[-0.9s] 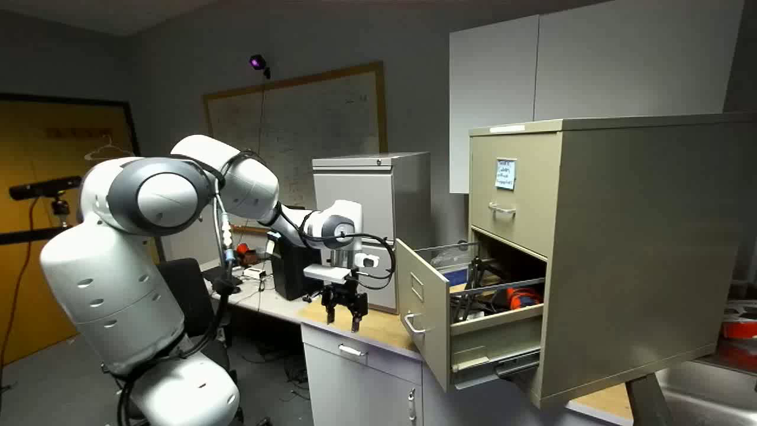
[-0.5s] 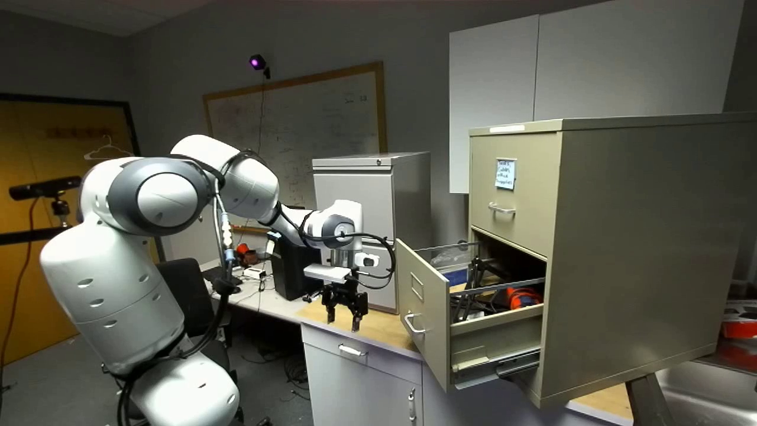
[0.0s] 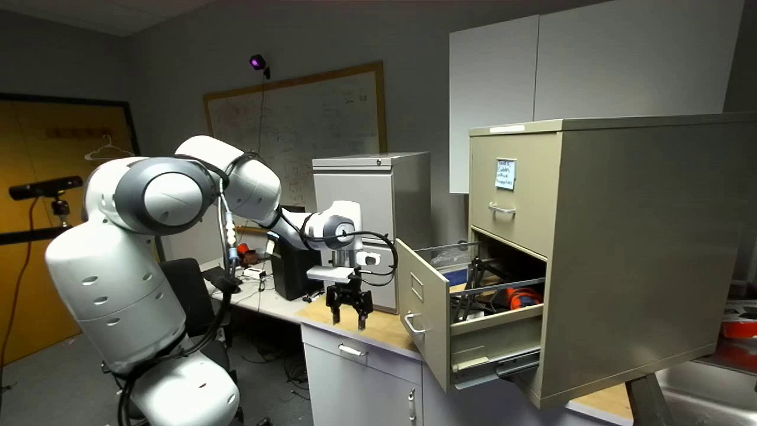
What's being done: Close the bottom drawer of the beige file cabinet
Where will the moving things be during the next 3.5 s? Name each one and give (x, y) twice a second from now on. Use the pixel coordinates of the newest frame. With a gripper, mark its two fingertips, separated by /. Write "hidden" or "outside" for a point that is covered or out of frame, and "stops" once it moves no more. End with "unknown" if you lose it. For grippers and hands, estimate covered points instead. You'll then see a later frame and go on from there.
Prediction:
beige file cabinet drawer: (472, 308) (472, 308) (472, 308) (476, 307) (491, 304) (508, 301) (517, 298) (520, 297)
gripper: (362, 329)/(338, 323) (377, 310)/(358, 315) (391, 299)/(386, 302) (403, 285)/(403, 285) (432, 279)/(432, 279) (467, 278)/(467, 279) (487, 271)/(487, 271) (481, 261)/(480, 262)

